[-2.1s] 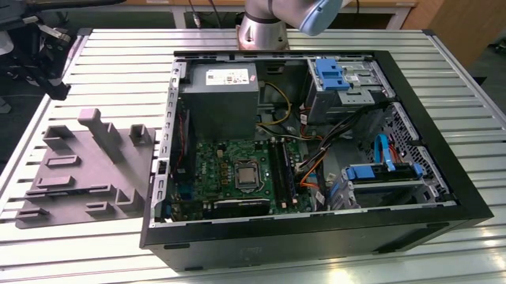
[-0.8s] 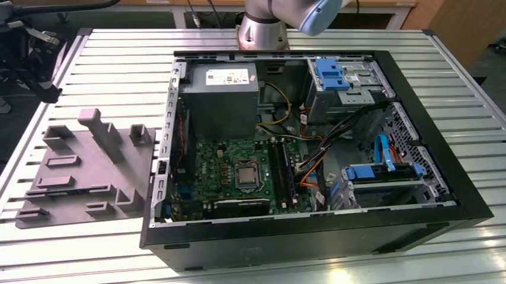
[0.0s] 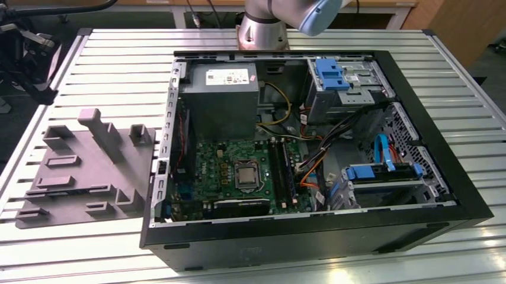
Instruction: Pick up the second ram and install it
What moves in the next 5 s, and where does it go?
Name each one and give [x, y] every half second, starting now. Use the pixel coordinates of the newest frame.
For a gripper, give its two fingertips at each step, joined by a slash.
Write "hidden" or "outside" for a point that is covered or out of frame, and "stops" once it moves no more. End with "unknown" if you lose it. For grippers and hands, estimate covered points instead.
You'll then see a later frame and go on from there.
gripper: [49, 105]/[49, 105] [47, 106]/[47, 106] [46, 107]/[45, 107] [45, 108]/[45, 108] [45, 109]/[44, 109] [44, 110]/[43, 110] [43, 112]/[42, 112] [42, 115]/[42, 115] [39, 117]/[39, 117] [38, 119]/[37, 119] [39, 122]/[38, 122]

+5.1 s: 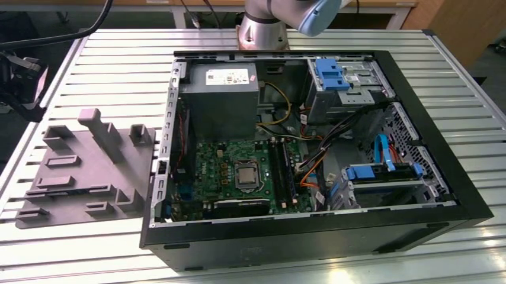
gripper: [39, 122]/[38, 122] [39, 125]/[39, 125] [39, 128]/[38, 128] [39, 132]/[38, 132] [39, 136]/[39, 136] [40, 140]/[40, 140] [41, 143]/[41, 143] stops

